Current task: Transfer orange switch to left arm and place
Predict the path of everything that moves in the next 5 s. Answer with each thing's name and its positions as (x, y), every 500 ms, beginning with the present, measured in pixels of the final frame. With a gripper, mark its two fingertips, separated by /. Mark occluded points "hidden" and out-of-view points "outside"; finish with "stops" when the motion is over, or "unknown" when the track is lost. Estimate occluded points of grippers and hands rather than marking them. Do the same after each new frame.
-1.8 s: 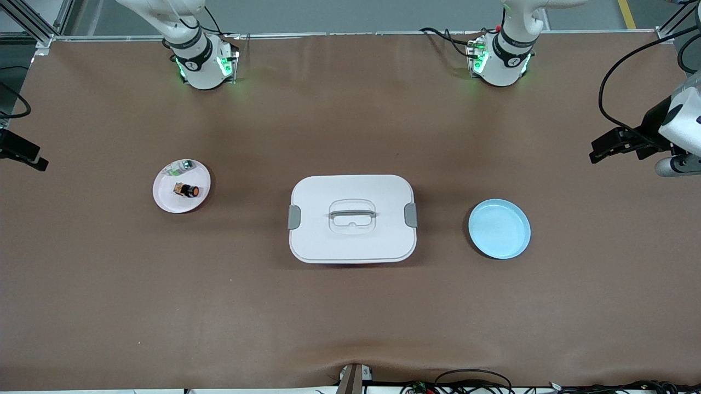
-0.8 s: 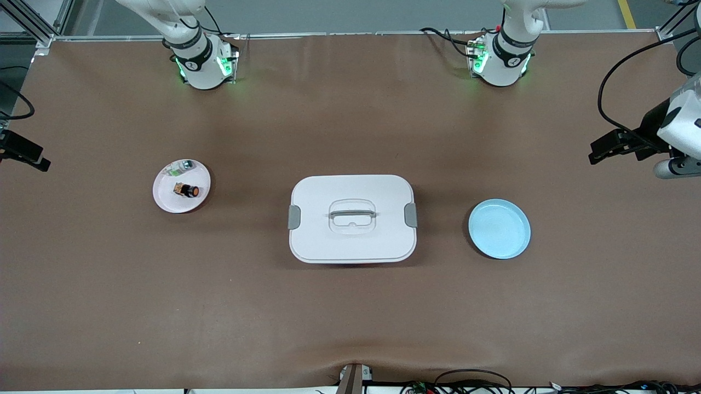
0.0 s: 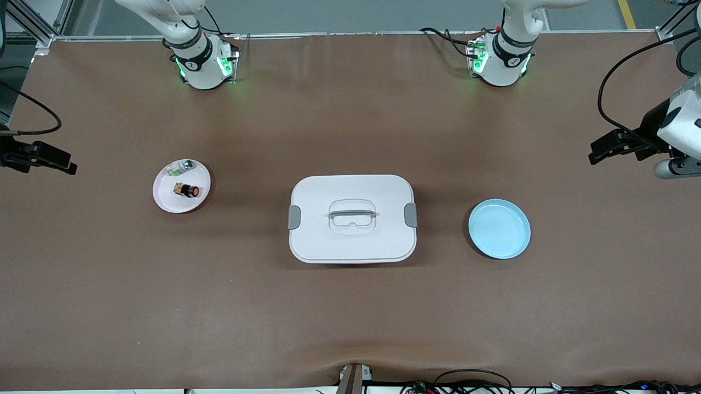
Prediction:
robot's right gripper: (31, 169)/(74, 171) (63, 185)/(101, 187) (94, 191)/(128, 193) (113, 191)/(144, 193) (129, 191)/(159, 193) (139, 192)/(167, 195) (149, 194)/(176, 197) (164, 193)/(189, 196) (168, 191)/(193, 193) stops

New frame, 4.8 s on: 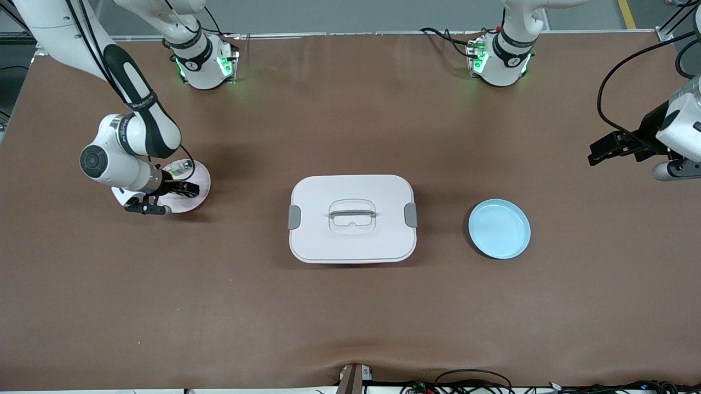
orange and black switch: (186, 190) (186, 190) (186, 190) (187, 190) (201, 190) (218, 188) (249, 184) (290, 183) (325, 177) (357, 169) (368, 166)
robot's left gripper: (591, 162)/(634, 158) (591, 162)/(634, 158) (591, 162)/(634, 158) (591, 162)/(634, 158) (579, 161)/(619, 158) (541, 146)/(569, 145) (491, 139)/(514, 140) (432, 133)/(451, 136) (394, 147)/(411, 146) (376, 162)/(392, 157) (366, 161)/(385, 159)
robot's right gripper: (170, 190)/(195, 192) (172, 189)/(197, 191) (176, 190)/(195, 192) (177, 190)/(195, 192) (174, 190)/(194, 193) (201, 182)/(222, 189) (239, 172)/(259, 187) (283, 170)/(299, 189) (326, 162)/(340, 185) (354, 154)/(366, 179) (368, 152)/(379, 177)

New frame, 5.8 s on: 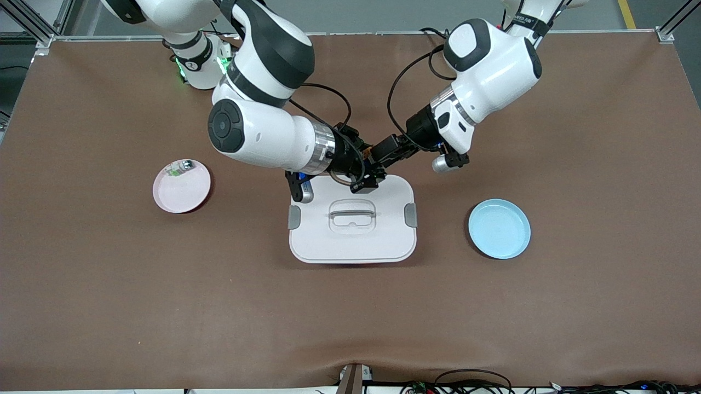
orange and black switch: (372, 165) (374, 166) (376, 168) (377, 171) (395, 180) (460, 180) (486, 173) (521, 173) (525, 178) (529, 184) (532, 191)
robot's left gripper: (363, 167)/(382, 165) (362, 169)/(376, 167) (364, 170)/(372, 169) (365, 170)/(373, 169) (379, 179)/(388, 179) (448, 179)/(459, 177) (476, 173)/(488, 171) (513, 172)/(526, 171) (515, 174)/(527, 173) (521, 188)/(531, 183) (524, 196)/(529, 187)
robot's right gripper: (372, 151)/(382, 178) (373, 154)/(383, 182) (375, 155)/(384, 183) (367, 157)/(378, 194) (311, 169)/(323, 207) (245, 174)/(265, 207) (181, 180)/(213, 198) (116, 192)/(156, 193) (71, 187)/(113, 188) (38, 176)/(84, 179) (51, 165)/(94, 168)

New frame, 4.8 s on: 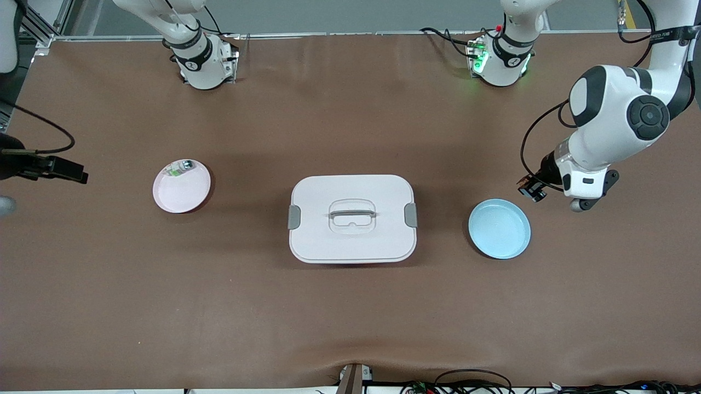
orange and black switch: (532, 188) (532, 194) (526, 201) (517, 210) (510, 217) (505, 221) stops
robot's left gripper: (522, 191)/(530, 184) (524, 199)/(527, 188) (523, 209)/(522, 198) (511, 214)/(511, 203) (505, 220)/(505, 209) (499, 226)/(499, 215) (499, 229)/(498, 219) (498, 229)/(497, 219) (500, 229)/(500, 219) (501, 231)/(501, 221) (504, 239)/(503, 217)
robot's right gripper: (39, 176)/(84, 179) (63, 153)/(103, 157) (62, 147)/(101, 151) (55, 137)/(96, 140) (41, 131)/(85, 134) (46, 130)/(89, 134) (41, 127)/(85, 131) (46, 134)/(89, 138) (48, 133)/(90, 138) (40, 132)/(82, 138) (36, 133)/(78, 139)

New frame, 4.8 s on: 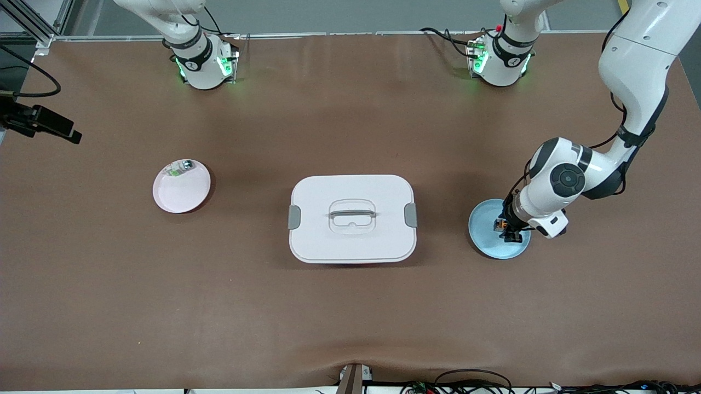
robot's left gripper: (503, 236)/(502, 219) (509, 246)/(507, 218) (514, 256)/(509, 226) (520, 259)/(513, 229) (522, 253)/(518, 222) (518, 236)/(525, 208) (519, 215)/(540, 198) (523, 202)/(553, 196) (536, 185)/(569, 181) (572, 172)/(611, 168) (586, 174)/(625, 171)

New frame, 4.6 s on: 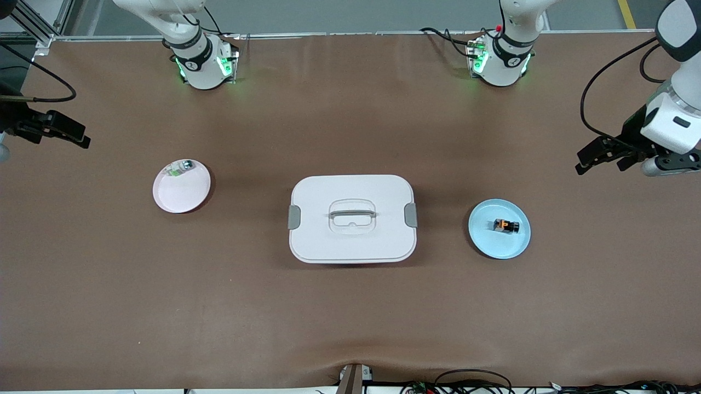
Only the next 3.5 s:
robot's left gripper: (579, 172)/(618, 169) (587, 175)/(625, 171) (586, 176)/(624, 172) (582, 174)/(618, 172) (587, 174)/(624, 171) (598, 163)/(640, 161) (602, 150)/(646, 149) (600, 148)/(644, 146)

